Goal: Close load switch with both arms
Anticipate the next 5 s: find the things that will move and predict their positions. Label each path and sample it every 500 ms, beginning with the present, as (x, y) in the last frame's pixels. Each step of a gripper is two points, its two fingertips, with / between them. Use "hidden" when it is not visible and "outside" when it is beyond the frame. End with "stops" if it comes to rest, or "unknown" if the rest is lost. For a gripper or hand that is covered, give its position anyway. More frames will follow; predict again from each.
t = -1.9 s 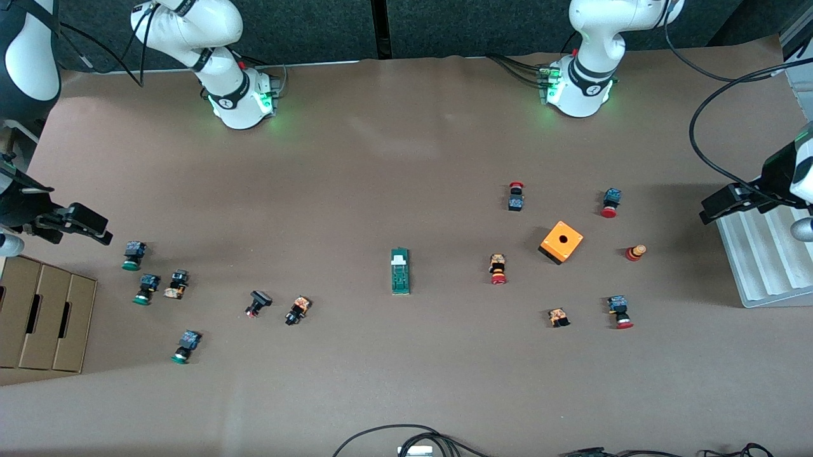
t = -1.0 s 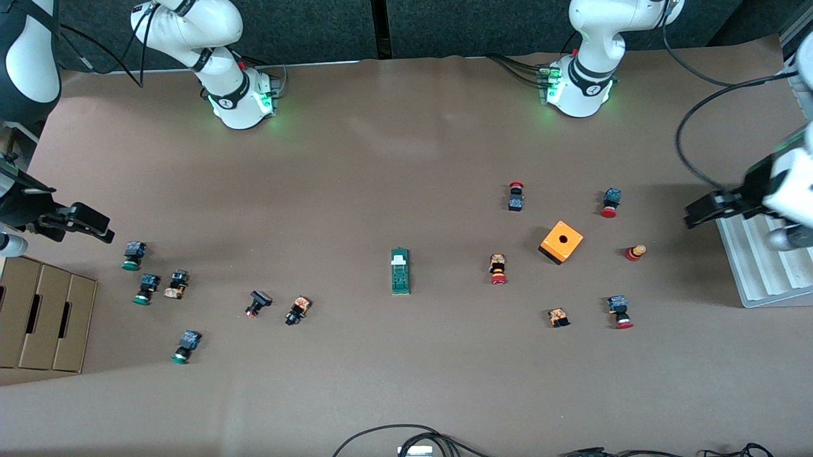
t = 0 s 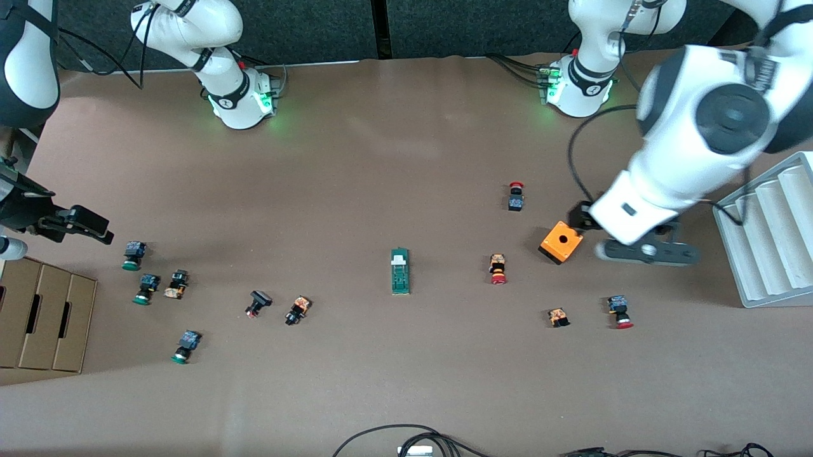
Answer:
robot's left gripper: (578, 232)/(629, 236) (517, 242)/(568, 252) (435, 262)/(482, 272) (397, 278)/(438, 282) (386, 281)/(424, 283) (381, 277)/(417, 278) (387, 283)/(421, 284) (382, 277)/(416, 277) (376, 270)/(410, 270) stops
robot's right gripper: (65, 238)/(110, 240) (67, 238)/(112, 240) (67, 238)/(112, 240) (68, 238)/(113, 239) (70, 236)/(114, 237) (114, 241)/(157, 237) (164, 247)/(206, 247) (178, 250)/(220, 251) (178, 250)/(220, 251) (195, 252)/(235, 257) (254, 253)/(289, 265)

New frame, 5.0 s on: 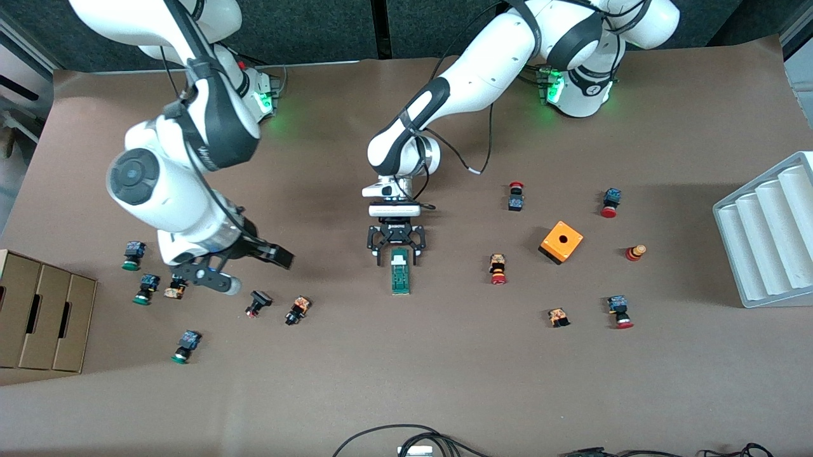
robot's right gripper: (250, 253)/(286, 265) (322, 247)/(346, 272) (368, 248)/(376, 282) (381, 251)/(389, 286) (385, 255)/(392, 288) (391, 252)/(398, 284) (389, 249)/(397, 280) (396, 252)/(402, 270) stops

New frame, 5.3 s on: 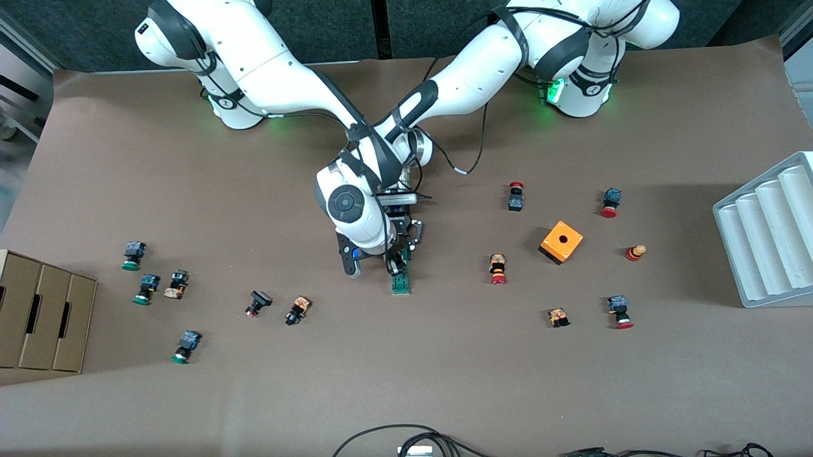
white lever of green load switch: (399, 259) (399, 259) (399, 259) (399, 260) (399, 261) (399, 262) (399, 266) (399, 270) (399, 273) (399, 278) (400, 284)
robot's right gripper: (398, 254)/(401, 266) (398, 254)/(401, 264) (399, 254)/(401, 263) (399, 255)/(401, 263) (399, 256)/(401, 262) (400, 259)/(402, 265) (400, 264)/(401, 270) (398, 271)/(400, 277) (399, 273)/(400, 280) (399, 278)/(400, 286) (399, 281)/(400, 289)

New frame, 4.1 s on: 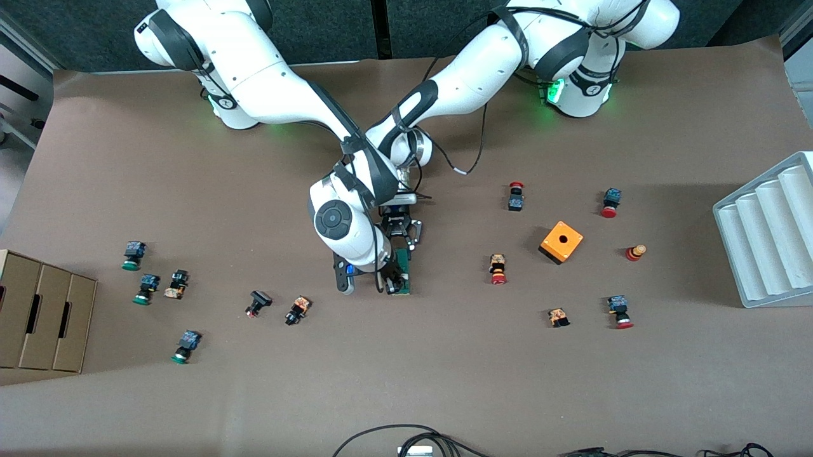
white lever of green load switch: (399, 274) (399, 279) (400, 285) (400, 290) stops
robot's left gripper: (388, 263)/(408, 261) (388, 263)/(408, 261) (389, 263)/(408, 262) (389, 263)/(409, 262) (389, 263)/(409, 262) (389, 263)/(409, 262) (386, 262)/(411, 260) (379, 259)/(411, 257) (367, 246)/(402, 243) (361, 225)/(399, 218) (372, 195)/(416, 187)
robot's right gripper: (399, 274)/(400, 280) (399, 279)/(400, 287) (399, 282)/(400, 290) (398, 288)/(399, 296) (398, 289)/(399, 298) (392, 291)/(395, 309) (331, 283)/(345, 316) (229, 238)/(256, 259) (114, 217)/(153, 220) (75, 217)/(120, 215) (65, 219)/(111, 217)

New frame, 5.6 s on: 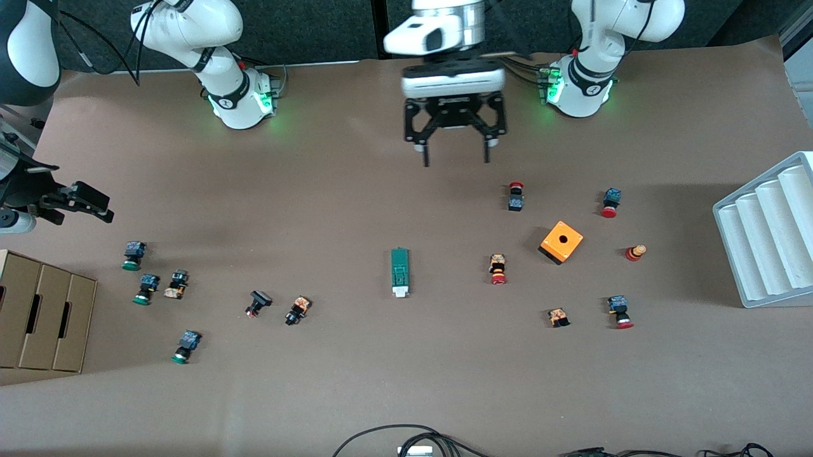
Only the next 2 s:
robot's left gripper: (428, 167)/(482, 163) (521, 186)/(583, 183) (628, 224)/(683, 214) (710, 227)/(765, 223) (710, 223)/(763, 219)

